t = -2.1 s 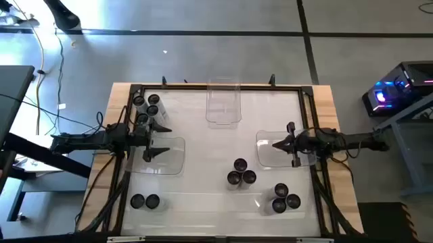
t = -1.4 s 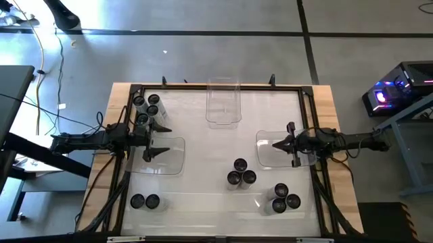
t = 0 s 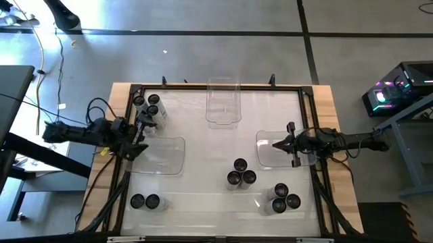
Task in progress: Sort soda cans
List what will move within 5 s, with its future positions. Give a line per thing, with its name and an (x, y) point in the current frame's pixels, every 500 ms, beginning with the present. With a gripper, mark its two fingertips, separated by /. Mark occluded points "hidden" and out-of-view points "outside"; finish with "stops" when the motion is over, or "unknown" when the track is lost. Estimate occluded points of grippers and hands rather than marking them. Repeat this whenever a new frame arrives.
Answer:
clear plastic bin: (158, 155) (160, 164) (160, 164) (160, 164) (160, 164) (160, 164) (161, 159) (162, 154) stops
robot's left gripper: (158, 126)/(150, 146) (181, 127)/(176, 150) (188, 104)/(192, 126) (201, 118)/(200, 138) (196, 143)/(189, 155) (193, 151)/(190, 155) (188, 146)/(188, 146) (189, 138)/(189, 139) (188, 136)/(187, 141) (185, 123)/(183, 133) (161, 87)/(169, 94)

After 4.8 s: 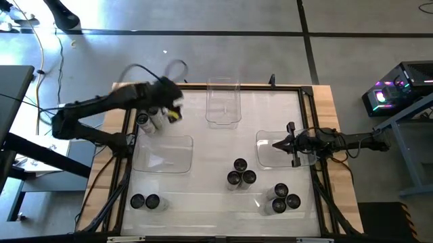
silver can with black top: (158, 107) (158, 107) (158, 107) (158, 107) (177, 81) (209, 95) (219, 105) (223, 110) (226, 113) (229, 113) (232, 114)
robot's left gripper: (176, 92)/(181, 102) (151, 88)/(162, 97) (148, 94)/(159, 104) (152, 98)/(159, 104) (166, 70)/(173, 78) (209, 85)/(212, 96) (214, 96)/(217, 105) (223, 101)/(225, 110) (227, 104)/(228, 114) (232, 102)/(233, 115) (235, 97)/(237, 110)

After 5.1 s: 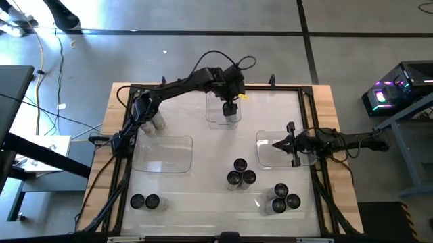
silver can with black top: hidden (143, 107) (143, 107) (143, 107) (143, 107) (143, 107) (144, 106) (152, 100) (159, 94) (171, 97) (185, 110)
robot's left gripper: (235, 93)/(236, 107) (225, 80)/(228, 94) (183, 67)/(190, 78) (149, 78)/(160, 85) (137, 90)/(149, 96) (137, 90)/(149, 95) (133, 99)/(144, 107) (134, 100)/(143, 107) (139, 91)/(147, 98) (164, 86)/(170, 94) (184, 96)/(187, 106)

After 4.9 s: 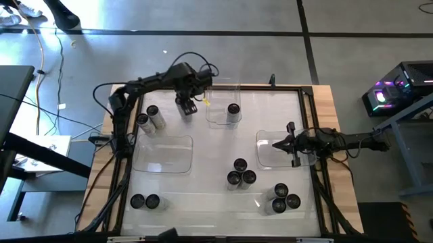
silver can with black top: (185, 110) (186, 111) (185, 111) (185, 111) (185, 111) (187, 111) (188, 111) (198, 97) (213, 106) (218, 112) (219, 114)
robot's left gripper: (182, 97)/(185, 106) (185, 95)/(189, 107) (180, 91)/(184, 104) (172, 93)/(168, 107) (181, 98)/(175, 111) (185, 99)/(181, 112) (186, 99)/(184, 109) (193, 87)/(192, 98) (210, 92)/(209, 104) (215, 105)/(212, 115) (220, 105)/(217, 117)

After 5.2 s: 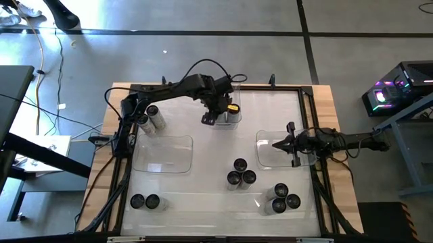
robot's left gripper: (220, 105)/(217, 116) (220, 103)/(217, 115) (221, 103)/(218, 116) (213, 99)/(211, 113) (206, 94)/(208, 108) (198, 95)/(204, 109) (194, 115)/(198, 130) (192, 120)/(196, 136) (193, 118)/(197, 135) stops
robot's right gripper: (272, 145)/(272, 145) (272, 145)/(272, 145) (272, 145)/(272, 145) (272, 145)/(272, 145) (272, 145)/(272, 145) (272, 145)/(272, 145) (272, 145)/(272, 145) (272, 145)/(272, 145) (274, 140)/(274, 140) (288, 133)/(288, 133) (242, 144)/(241, 140)

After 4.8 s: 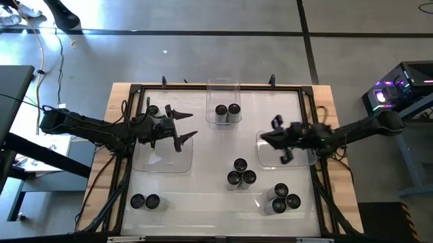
silver can with black top: (233, 180) (233, 180) (233, 180) (233, 180) (233, 180) (238, 167) (271, 126) (268, 137) (265, 141) stops
robot's right gripper: (258, 136)/(258, 136) (237, 154)/(236, 140) (231, 185)/(224, 168) (236, 187)/(227, 172) (234, 186)/(228, 176) (227, 165)/(223, 152) (270, 126)/(273, 114) (265, 141)/(268, 131) (259, 141)/(261, 131) (257, 141)/(259, 129) (259, 139)/(263, 126)

